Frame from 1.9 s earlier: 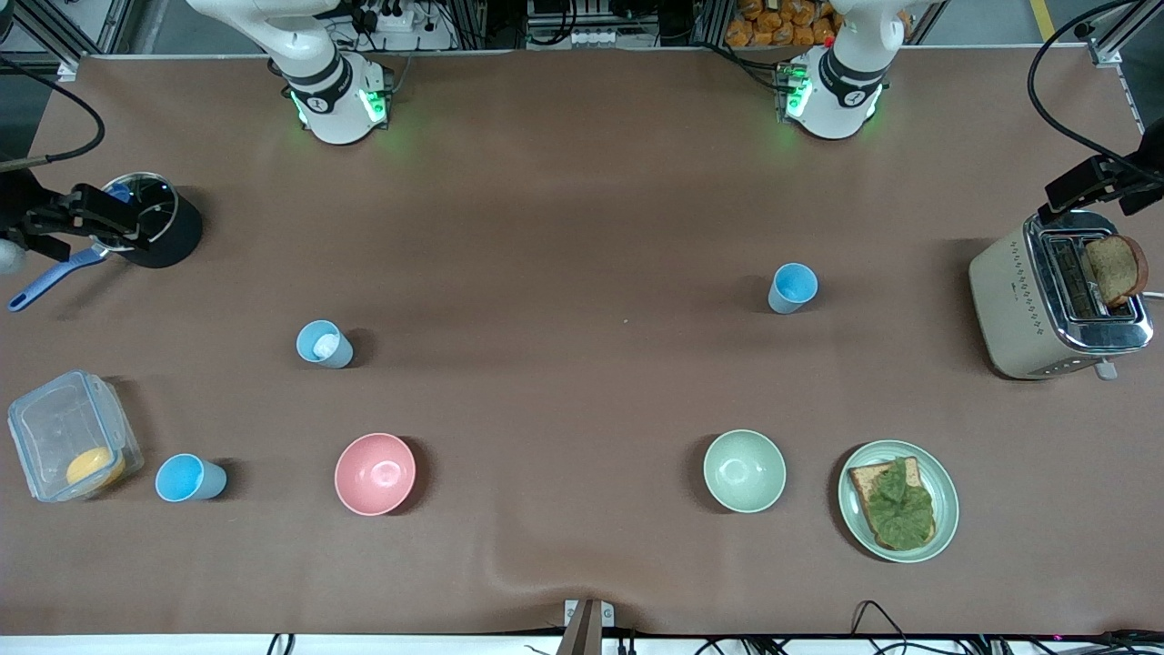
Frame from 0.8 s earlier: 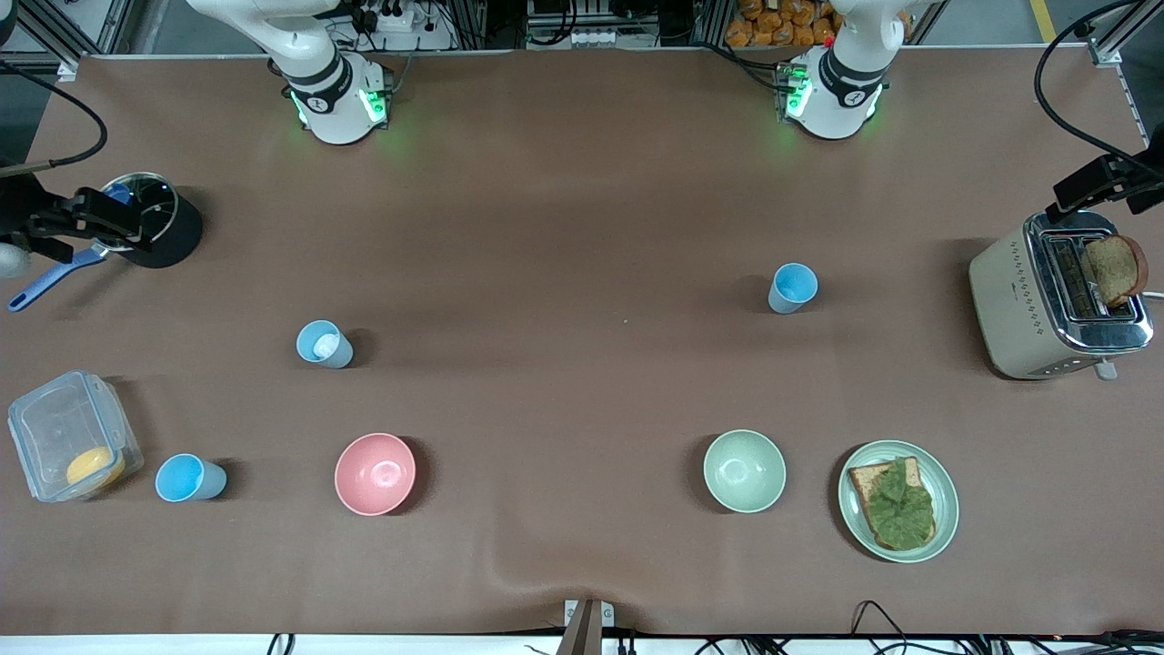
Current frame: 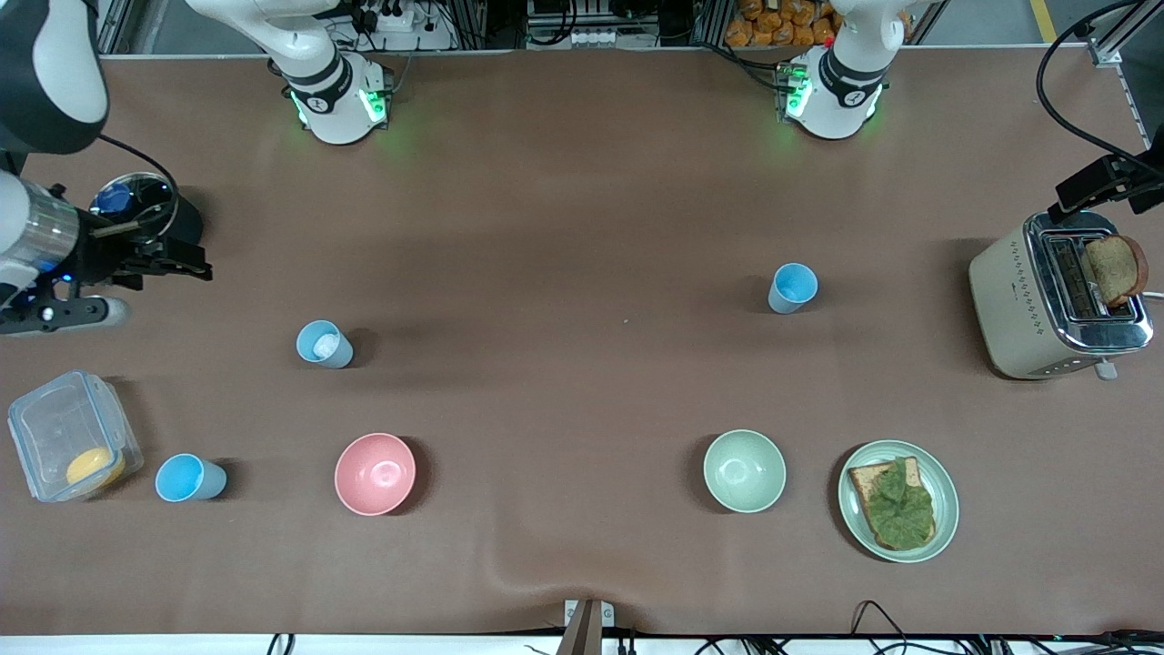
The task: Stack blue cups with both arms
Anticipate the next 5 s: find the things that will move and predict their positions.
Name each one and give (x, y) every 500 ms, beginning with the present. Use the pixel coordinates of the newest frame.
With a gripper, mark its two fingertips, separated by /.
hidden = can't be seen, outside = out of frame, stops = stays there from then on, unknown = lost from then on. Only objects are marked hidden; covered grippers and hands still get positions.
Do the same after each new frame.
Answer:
pale blue cup: (324, 344) (324, 344) (324, 344) (324, 344) (326, 346) (327, 348) (335, 348) (416, 332) (518, 313) (571, 309) (577, 311)
robot's left gripper: (1055, 218)/(1130, 207) (1055, 218)/(1129, 207) (1055, 218)/(1129, 207) (1055, 218)/(1129, 207) (1055, 218)/(1129, 207) (1055, 218)/(1129, 207) (1055, 218)/(1129, 208) (1054, 220)/(1128, 209) (1051, 220)/(1125, 210) (1032, 221)/(1106, 213) (1004, 225)/(1077, 221)
robot's right gripper: (144, 282)/(208, 274) (197, 299)/(254, 292) (239, 321)/(290, 315) (273, 345)/(321, 340) (289, 345)/(320, 342) (307, 349)/(308, 348) (312, 352)/(314, 352) (395, 335)/(397, 335) (502, 310)/(504, 310) (555, 308)/(557, 308) (558, 311)/(565, 311)

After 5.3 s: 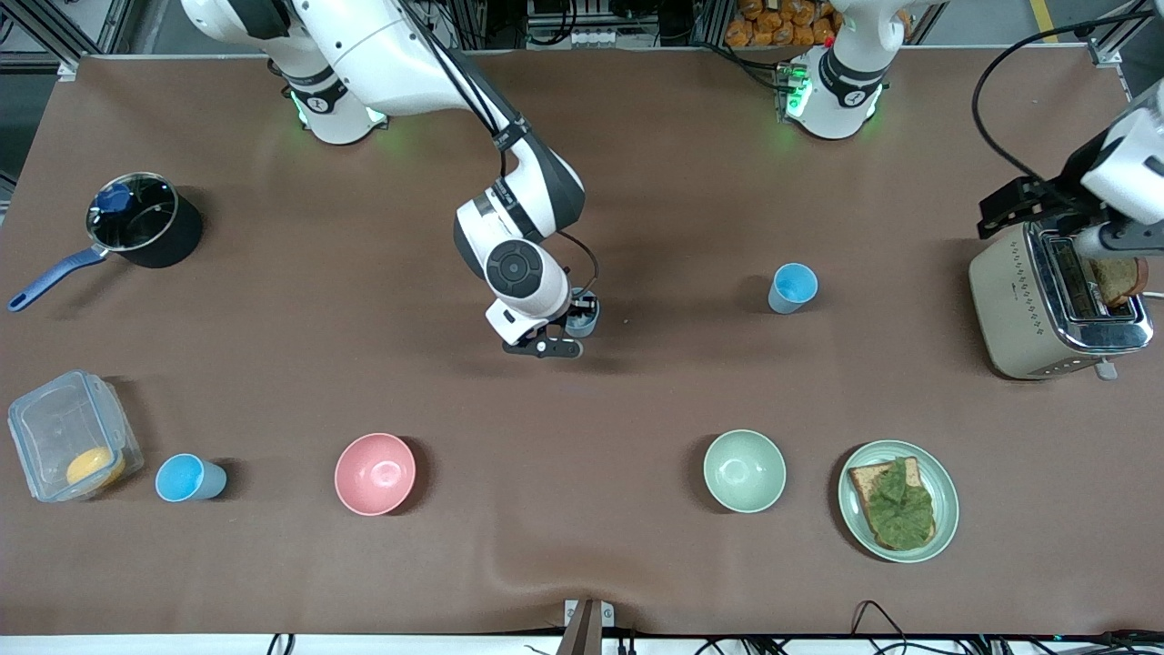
bright blue cup: (791, 287) (791, 287) (791, 287) (791, 287) (791, 287) (791, 287) (791, 287) (791, 287) (793, 293) (766, 297) (695, 299)
robot's left gripper: (982, 234)/(1055, 231) (907, 267)/(974, 268) (849, 291)/(908, 293) (780, 296)/(835, 297) (760, 288)/(809, 288) (752, 289)/(799, 289) (746, 287)/(789, 287) (768, 278)/(784, 278) (788, 279)/(789, 279) (756, 275)/(758, 275) (666, 260)/(667, 260)
robot's right gripper: (550, 311)/(578, 313) (529, 310)/(581, 315) (424, 302)/(483, 313) (295, 276)/(363, 286) (187, 265)/(261, 264) (139, 259)/(215, 256) (94, 249)/(173, 242) (39, 228)/(120, 224) (53, 222)/(133, 217) (70, 222)/(147, 218) (71, 226)/(148, 222)

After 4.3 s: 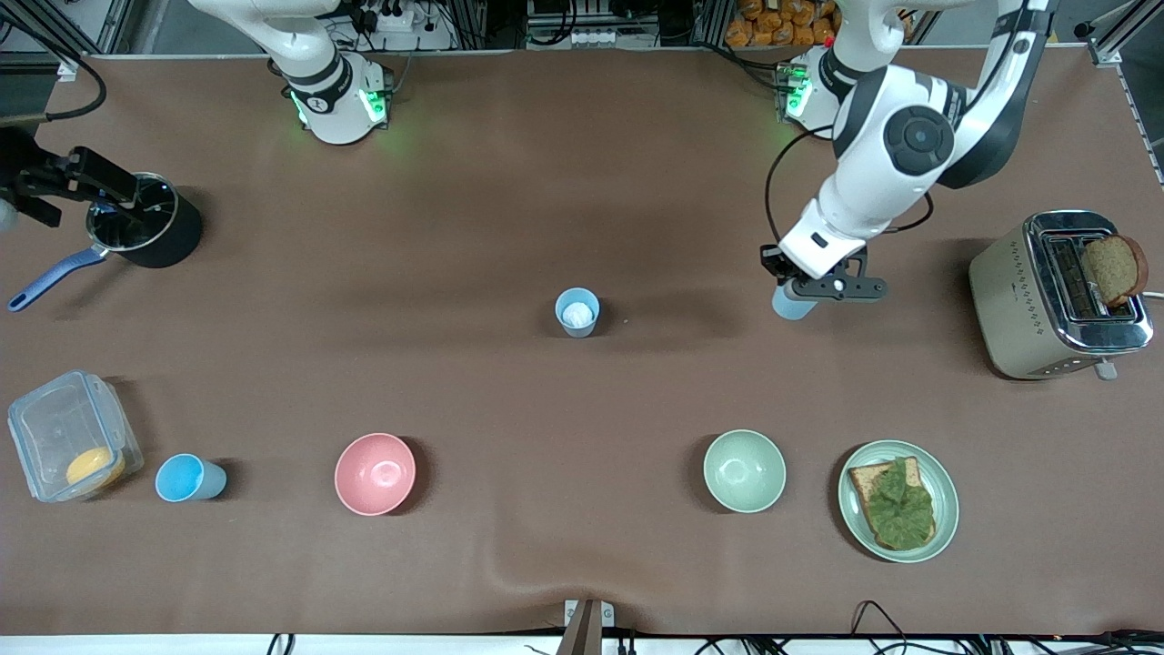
bright blue cup: (795, 297) (724, 298) (653, 300) (611, 304) (585, 297) (577, 298) stops
robot's left gripper: (780, 280)/(781, 281) (703, 262)/(705, 262) (630, 273)/(632, 273) (590, 286)/(591, 286) (566, 274)/(567, 274) (558, 281)/(559, 281) (558, 287)/(567, 286) (557, 305)/(602, 300) (678, 319)/(737, 311) (844, 256)/(908, 249) (942, 201)/(1011, 199)
robot's right gripper: (63, 219)/(141, 215) (70, 224)/(146, 220) (73, 231)/(149, 228) (76, 234)/(152, 231) (75, 237)/(151, 233) (75, 239)/(151, 235) (76, 243)/(152, 239) stops

